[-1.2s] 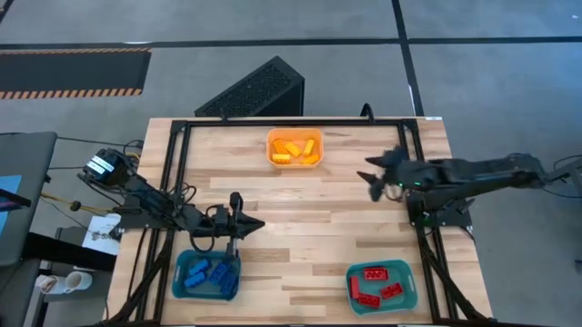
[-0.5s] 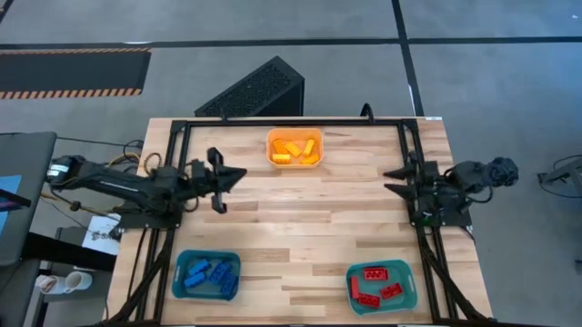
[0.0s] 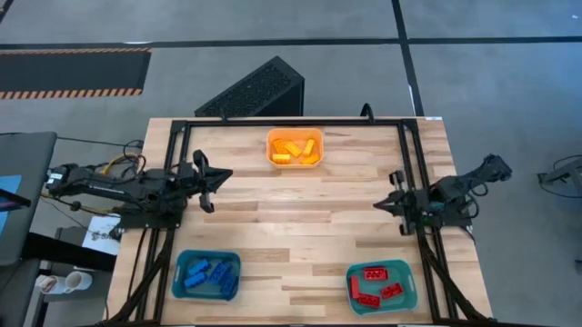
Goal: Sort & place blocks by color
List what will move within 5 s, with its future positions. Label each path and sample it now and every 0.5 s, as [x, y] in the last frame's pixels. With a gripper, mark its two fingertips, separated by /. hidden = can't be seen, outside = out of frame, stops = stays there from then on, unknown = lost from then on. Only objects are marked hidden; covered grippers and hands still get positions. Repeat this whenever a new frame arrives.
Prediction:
robot's left gripper: [233, 171]/[233, 171] [230, 178]/[230, 178] [231, 187]/[231, 187] [226, 190]/[226, 190] [226, 196]/[226, 196] [226, 204]/[226, 204] stops

